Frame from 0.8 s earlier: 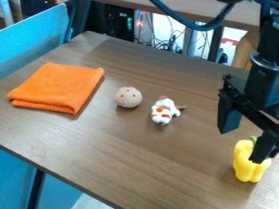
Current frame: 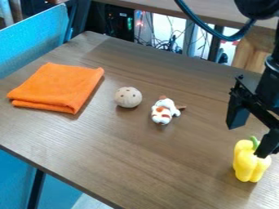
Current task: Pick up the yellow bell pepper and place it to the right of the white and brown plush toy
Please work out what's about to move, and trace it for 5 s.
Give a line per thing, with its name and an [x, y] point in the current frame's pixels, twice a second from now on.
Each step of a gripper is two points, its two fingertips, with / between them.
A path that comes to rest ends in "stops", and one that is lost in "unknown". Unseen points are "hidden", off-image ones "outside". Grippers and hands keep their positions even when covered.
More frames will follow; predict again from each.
yellow bell pepper: [251, 160] [251, 160] [251, 160] [248, 160] [245, 159] [237, 136] [225, 115] [213, 108] [209, 107] [206, 109] [205, 109]
black robot gripper: [235, 127]/[260, 156] [237, 130]/[260, 158] [238, 133]/[260, 159] [241, 138]/[255, 155] [244, 142]/[250, 150] [243, 123]/[248, 128] [233, 103]/[237, 106] [218, 96]/[222, 99] [208, 95]/[212, 97] [198, 91]/[209, 98] [191, 84]/[212, 97]

